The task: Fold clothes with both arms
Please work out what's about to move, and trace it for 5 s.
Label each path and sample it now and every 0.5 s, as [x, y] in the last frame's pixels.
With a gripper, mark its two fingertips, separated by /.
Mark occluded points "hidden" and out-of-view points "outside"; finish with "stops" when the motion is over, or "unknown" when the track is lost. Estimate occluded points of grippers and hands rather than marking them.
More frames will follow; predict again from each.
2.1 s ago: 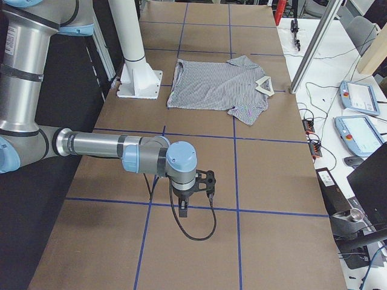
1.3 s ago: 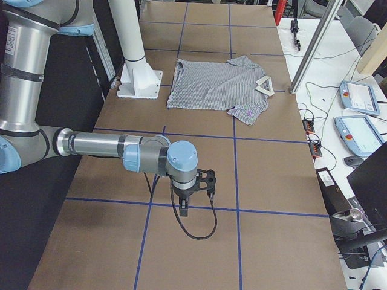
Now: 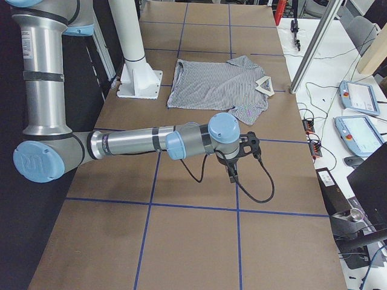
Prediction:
robot's right gripper: [227, 156]/[233, 177] [245, 138]/[249, 158] [252, 122]/[252, 138] [252, 114]/[251, 125] [251, 120]/[251, 127] [251, 120]/[251, 126] [250, 122]/[250, 127] [250, 123]/[250, 127] [251, 122]/[251, 122] [248, 106]/[248, 106] [245, 89]/[245, 89]

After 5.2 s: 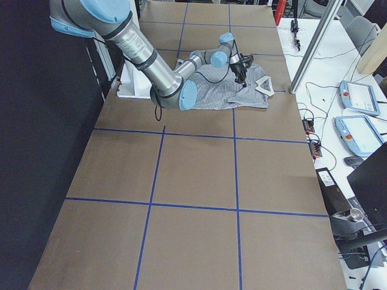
robot's left gripper: outside outside outside [241, 6]/[234, 10] [243, 27]/[241, 30] [245, 45]/[246, 48] [247, 54]/[247, 58] [245, 57]/[245, 60] stops
robot's right gripper: [245, 87]/[245, 87] [244, 85]/[244, 85] [251, 78]/[248, 85] [259, 87]/[260, 98] [261, 114]/[266, 129] [260, 122]/[265, 139] [260, 124]/[265, 140] [259, 124]/[265, 141] stops

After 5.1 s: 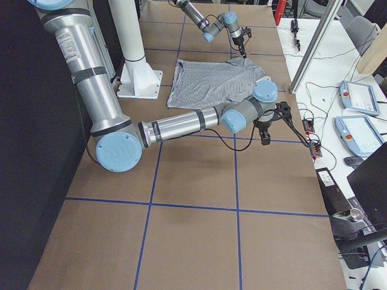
robot's left gripper: [244, 58]/[244, 60] [245, 59]/[245, 59] [244, 63]/[244, 64] [241, 73]/[242, 75] [238, 64]/[237, 72] [225, 54]/[223, 60] [204, 54]/[203, 59] [193, 58]/[192, 63] [186, 60]/[186, 64] [180, 61]/[180, 65] [179, 63]/[179, 65]
robot's right gripper: [259, 126]/[264, 143] [258, 127]/[263, 143] [258, 129]/[263, 145] [258, 129]/[262, 146] [251, 120]/[254, 137] [221, 105]/[217, 120] [194, 98]/[187, 110] [185, 95]/[178, 108] stops

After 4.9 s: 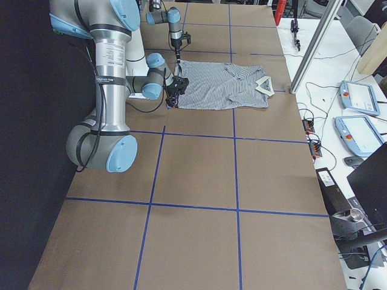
striped polo shirt: [218, 86] [218, 86] [218, 86] [218, 86] [218, 86] [218, 86] [218, 86] [214, 84] [210, 82] [206, 80] [211, 82]
robot's left gripper: [179, 63]/[179, 65] [179, 63]/[179, 63] [179, 63]/[179, 63] [179, 63]/[179, 63] [179, 63]/[179, 63] [179, 63]/[179, 63] [179, 63]/[179, 63] [179, 62]/[179, 62] [173, 50]/[173, 50] [173, 33]/[173, 33] [193, 34]/[193, 34]
robot's right gripper: [184, 95]/[177, 107] [182, 94]/[176, 107] [177, 95]/[171, 104] [174, 98]/[168, 105] [173, 100]/[169, 106] [173, 103]/[169, 109] [172, 104]/[169, 108] [172, 105]/[172, 105] [170, 97]/[170, 98] [164, 80]/[164, 80] [187, 72]/[187, 72]

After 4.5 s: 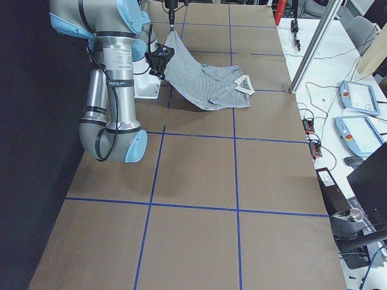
striped polo shirt: [206, 80] [211, 83] [217, 85] [223, 87] stops
robot's left gripper: [173, 33]/[173, 33] [193, 34]/[193, 34] [214, 40]/[214, 41] [228, 51]/[228, 51] [232, 56]/[232, 56] [233, 59]/[233, 59] [232, 53]/[231, 58] [220, 49]/[217, 56] [205, 58]/[204, 63] [200, 62]/[200, 65] [196, 65]/[196, 68]
robot's right gripper: [164, 80]/[164, 80] [188, 72]/[187, 72] [223, 83]/[223, 83] [243, 96]/[243, 96] [245, 103]/[245, 104] [244, 107]/[244, 107] [247, 102]/[245, 109] [245, 104]/[244, 115] stops

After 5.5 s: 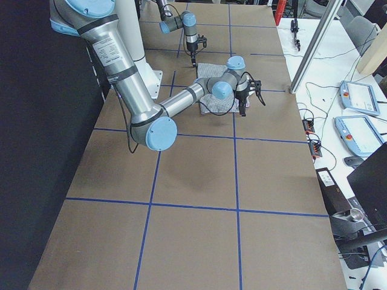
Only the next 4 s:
striped polo shirt: [223, 88] [223, 88] [223, 88] [223, 88] [223, 87] [229, 80] [234, 74] [237, 74] [240, 74]
robot's left gripper: [195, 66]/[195, 69] [198, 65]/[198, 67] [199, 66]/[199, 69] [199, 67]/[199, 69] [203, 65]/[203, 65] [221, 56]/[221, 56] [246, 54]/[246, 55] [256, 52]/[256, 53] [256, 46]/[254, 54]
robot's right gripper: [245, 104]/[244, 116] [245, 104]/[244, 116] [245, 104]/[244, 116] [245, 105]/[244, 116] [245, 105]/[244, 117] [245, 105]/[244, 117] [245, 105]/[244, 116] [245, 103]/[243, 114] [248, 91]/[243, 101]

